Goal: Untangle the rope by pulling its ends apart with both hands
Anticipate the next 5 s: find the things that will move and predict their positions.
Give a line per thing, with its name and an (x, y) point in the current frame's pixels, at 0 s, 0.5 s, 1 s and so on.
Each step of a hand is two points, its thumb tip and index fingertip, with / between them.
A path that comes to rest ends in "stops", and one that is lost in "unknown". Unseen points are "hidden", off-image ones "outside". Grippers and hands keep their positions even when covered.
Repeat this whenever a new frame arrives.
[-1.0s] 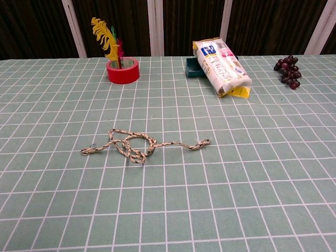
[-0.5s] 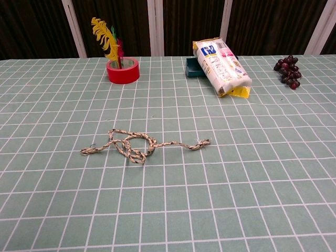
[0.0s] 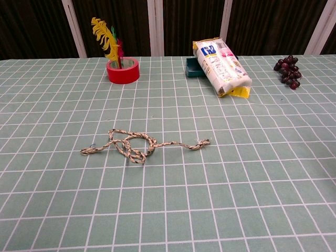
beige patterned rope: (140, 146) (140, 146) (140, 146) (140, 146) (140, 146) (140, 146) (141, 146) (143, 145) (151, 146) (154, 146) (157, 147)
left robot hand: outside outside outside outside outside outside outside outside outside (42, 136)/(53, 117) (92, 152)/(98, 141)
right robot hand: outside (260, 133)/(245, 108) (221, 143)/(214, 127) (203, 152)/(199, 138) (193, 154)/(190, 142) (187, 153)/(187, 145) (188, 150)/(189, 146) (194, 143)/(195, 139) (203, 142)/(204, 139) (206, 144)/(207, 140) (211, 143)/(212, 139)

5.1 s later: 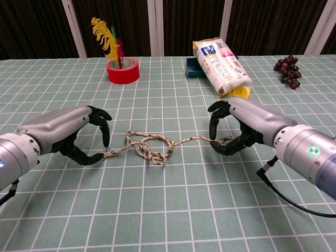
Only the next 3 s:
beige patterned rope: (158, 147) (160, 147) (162, 146) (154, 140) (163, 135) (167, 124) (168, 121)
left robot hand: (102, 155)/(107, 145) (110, 156)/(112, 153) (98, 147)/(99, 144) (39, 110)/(41, 107) outside outside outside
right robot hand: (212, 143)/(213, 139) (213, 140)/(214, 136) (223, 134)/(224, 130) (267, 112)/(268, 108) (313, 101)/(314, 97) outside outside

